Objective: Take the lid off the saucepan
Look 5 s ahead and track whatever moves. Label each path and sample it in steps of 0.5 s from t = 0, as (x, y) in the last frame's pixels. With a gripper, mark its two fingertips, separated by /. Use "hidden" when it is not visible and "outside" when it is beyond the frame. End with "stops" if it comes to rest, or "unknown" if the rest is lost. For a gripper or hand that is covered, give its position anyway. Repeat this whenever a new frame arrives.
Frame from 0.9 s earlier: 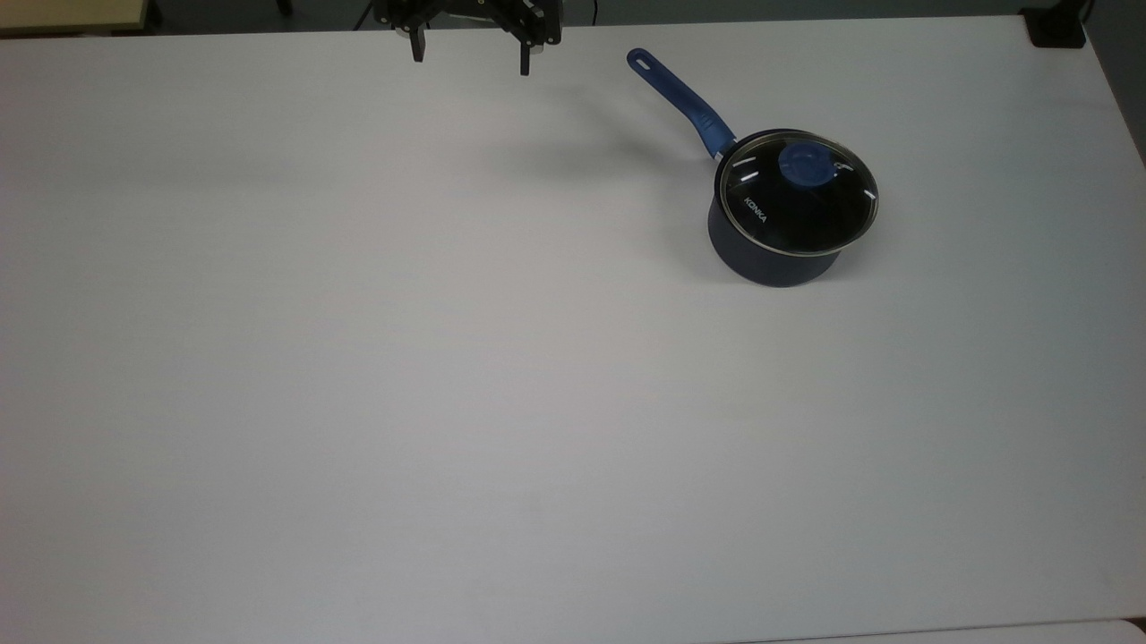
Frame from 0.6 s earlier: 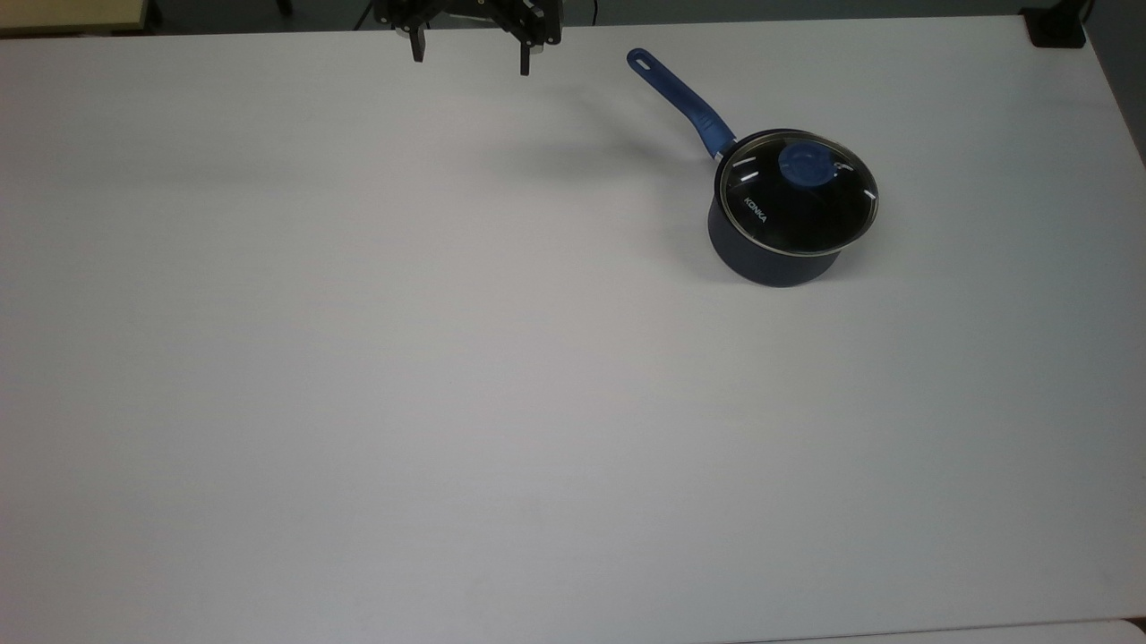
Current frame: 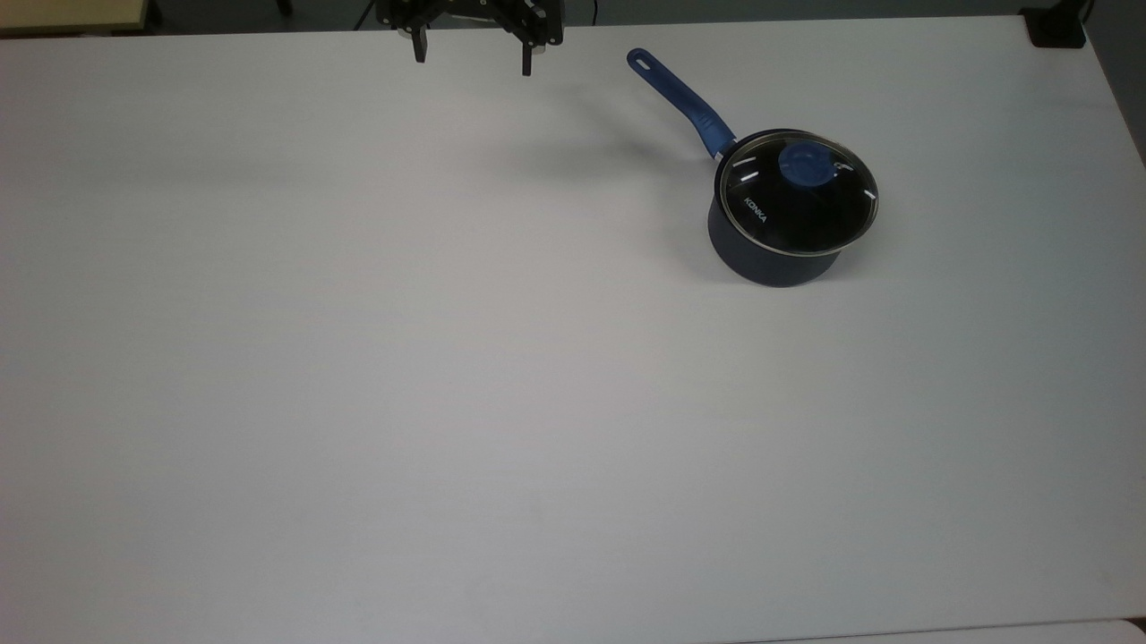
glass lid with blue knob: (797, 190) (797, 190) (797, 190) (797, 190) (797, 190) (805, 193) (805, 193) (804, 192) (770, 179) (615, 194) (478, 232)
gripper: (427, 55)/(522, 68) (473, 61)/(568, 67) (591, 65)/(682, 56) (725, 109)/(805, 86) (787, 165)/(862, 146) (789, 179)/(853, 163) (784, 177)/(860, 161) (778, 176)/(845, 163) (772, 167)/(821, 159) (590, 174)/(644, 172) (436, 208)/(484, 210)

